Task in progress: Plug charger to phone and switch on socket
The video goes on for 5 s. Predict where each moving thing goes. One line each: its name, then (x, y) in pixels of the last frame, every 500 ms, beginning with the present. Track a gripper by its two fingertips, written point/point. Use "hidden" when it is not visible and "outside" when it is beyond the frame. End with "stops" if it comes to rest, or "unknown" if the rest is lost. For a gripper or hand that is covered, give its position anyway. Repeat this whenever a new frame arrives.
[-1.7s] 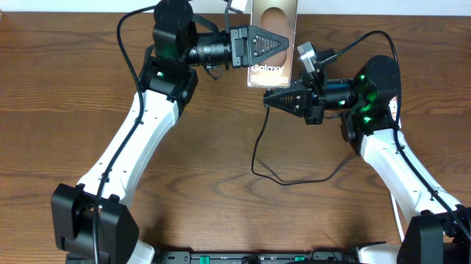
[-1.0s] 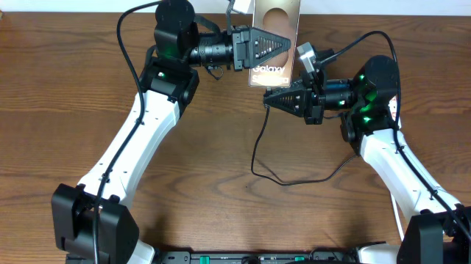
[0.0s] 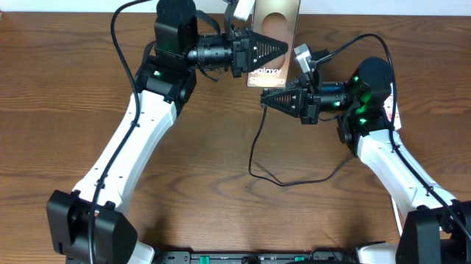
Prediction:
bronze Galaxy smartphone: (272, 41) (277, 42) (256, 65) (243, 84) (233, 99) (235, 100) (235, 100) (234, 89) (242, 67) (268, 47) (290, 51)
black charger cable: (272, 180) (271, 180) (291, 199) (306, 206) (319, 209) (316, 212) (315, 215) (319, 224) (314, 220) (302, 201) (302, 195)
robot's left gripper: (286, 48)/(287, 49) (289, 49)/(290, 50) (268, 65)/(269, 66) (233, 89)/(234, 89) (234, 102)/(235, 102) (235, 104)/(236, 105) (235, 105)/(236, 105) (235, 105)/(236, 105) (240, 56)/(241, 56) (289, 48)/(290, 48) (303, 52)/(304, 52)
robot's right gripper: (263, 99)/(263, 99) (265, 97)/(265, 97) (262, 111)/(262, 111) (306, 148)/(306, 148) (322, 165)/(325, 165) (314, 170)/(336, 172) (313, 172)/(317, 173) (315, 173)/(315, 173) (282, 145)/(282, 145) (284, 130)/(284, 130) (285, 121)/(285, 121)

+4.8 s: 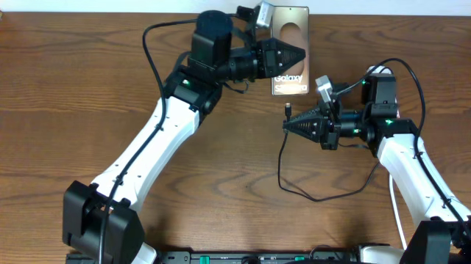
bronze Galaxy smartphone: (290, 51) (291, 53) (292, 55) (290, 53) (282, 46) (284, 48) (277, 55) (238, 37) (239, 57) (243, 67) (248, 70)
black charger cable: (302, 195) (302, 194) (302, 193) (302, 193) (302, 193) (302, 192) (303, 197) (289, 192) (277, 200) (272, 202) (272, 201)
robot's left gripper: (303, 54)/(304, 53) (304, 51)/(305, 51) (308, 55)/(309, 55) (303, 55)/(304, 56) (295, 48)/(296, 48) (297, 51)/(298, 50) (289, 58)/(290, 58) (252, 39)/(252, 38) (249, 61)/(249, 61) (258, 68)/(258, 67) (260, 70)/(260, 69)
robot's right gripper: (285, 124)/(285, 124) (285, 120)/(285, 120) (286, 119)/(286, 119) (286, 119)/(286, 119) (286, 119)/(286, 119) (286, 118)/(286, 118) (282, 114)/(282, 114) (267, 112)/(267, 112) (261, 127)/(261, 127) stops

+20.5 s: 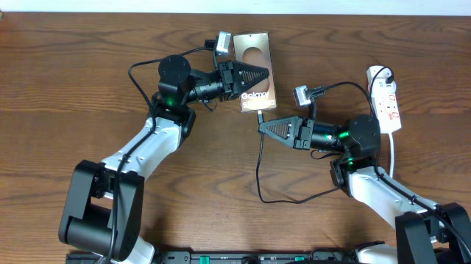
bronze Galaxy smartphone: (255, 72) (259, 70) (260, 72) (265, 73) (277, 89) (274, 92) (273, 98) (273, 99) (274, 106) (284, 120) (293, 123)
black charger cable: (271, 201) (269, 197) (270, 199) (269, 198) (269, 205) (268, 208) (266, 211) (264, 213) (271, 222) (290, 237) (296, 241)
robot's left gripper: (268, 74)/(268, 73) (273, 73)/(273, 73) (274, 75)/(274, 74) (279, 77)/(279, 77) (289, 93)/(289, 93) (287, 98)/(287, 98) (285, 102)/(285, 102) (282, 100)/(287, 99) (238, 75)/(247, 68) (217, 71)/(226, 61) (217, 71)/(226, 61)
robot's right gripper: (261, 126)/(261, 126) (261, 124)/(261, 124) (262, 125)/(262, 125) (262, 126)/(262, 126) (269, 115)/(267, 112) (266, 125)/(265, 121) (270, 129)/(270, 127) (270, 128)/(270, 128) (271, 133)/(271, 133) (281, 143)/(281, 143) (289, 146)/(289, 146)

